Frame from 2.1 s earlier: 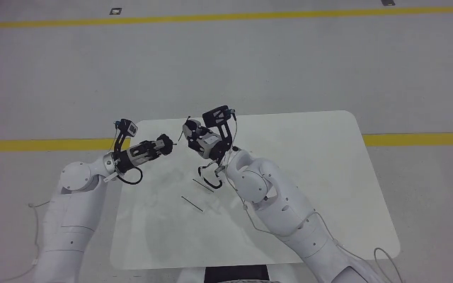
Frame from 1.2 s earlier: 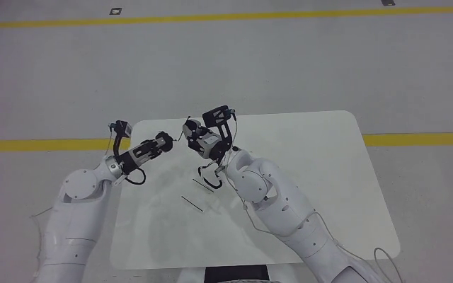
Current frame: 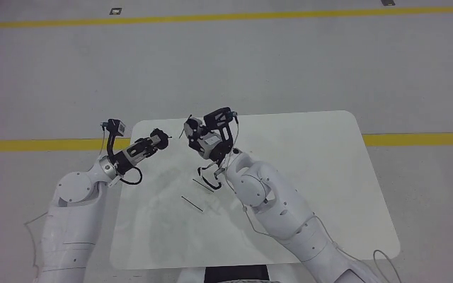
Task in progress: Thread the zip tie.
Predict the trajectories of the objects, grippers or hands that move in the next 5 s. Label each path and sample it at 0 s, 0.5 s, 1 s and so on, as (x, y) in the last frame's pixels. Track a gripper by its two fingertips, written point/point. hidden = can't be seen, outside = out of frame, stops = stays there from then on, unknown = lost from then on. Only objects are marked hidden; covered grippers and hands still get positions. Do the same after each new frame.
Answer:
black zip tie: (185, 126) (177, 125) stops
robot's right gripper: (184, 125)/(184, 125) (177, 123)/(177, 123) (177, 124)/(177, 123) (176, 125)/(177, 125) (175, 125)/(176, 125) (176, 124)/(177, 124) (176, 125)/(177, 124) (177, 124)/(177, 124) (175, 125)/(176, 125) stops

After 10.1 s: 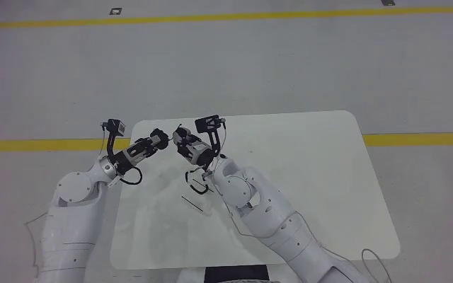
black zip tie: (174, 135) (174, 135) (176, 134) (171, 132) (167, 129) (151, 121) (145, 116) (140, 116) (145, 117) (149, 121) (150, 123)
black zip tie: (159, 139) (159, 139) (159, 139) (156, 137) (153, 134) (142, 130) (137, 127) (133, 127) (138, 128) (142, 131) (144, 133)
robot's left gripper: (166, 134)/(166, 134) (166, 134)/(166, 134) (166, 134)/(166, 134) (166, 134)/(166, 134) (160, 130)/(160, 130) (149, 126)/(149, 126) (145, 123)/(145, 123) (141, 122)/(141, 122) (143, 122)/(142, 122) (152, 129)/(151, 129) (155, 133)/(155, 133)
robot's right gripper: (173, 134)/(173, 134) (174, 134)/(174, 134) (169, 134)/(186, 129) (178, 146)/(212, 126) (178, 146)/(212, 126) (178, 146)/(212, 126) (176, 148)/(203, 134) (178, 147)/(185, 151) (178, 149)/(177, 159) (192, 132)/(170, 161) (192, 126)/(161, 160)

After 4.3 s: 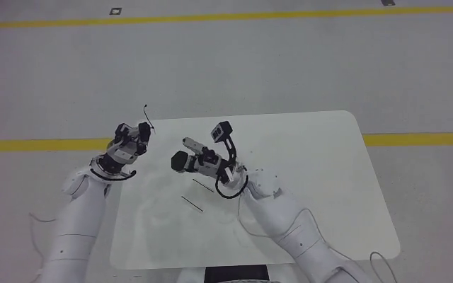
black zip tie: (149, 120) (150, 122) (151, 125) (152, 127) (152, 128) (152, 128) (153, 129) (157, 131) (159, 136) (162, 140) (165, 143)
robot's left gripper: (150, 126)/(149, 125) (155, 133)/(155, 133) stops
robot's right gripper: (187, 140)/(173, 161) (192, 128)/(163, 161) (193, 124)/(162, 158) (183, 124)/(156, 151) (171, 128)/(156, 144) (164, 133)/(156, 142) (162, 135)/(157, 140) (160, 138)/(160, 139) (164, 143)/(163, 143) (169, 145)/(169, 146) (170, 146)/(170, 147)

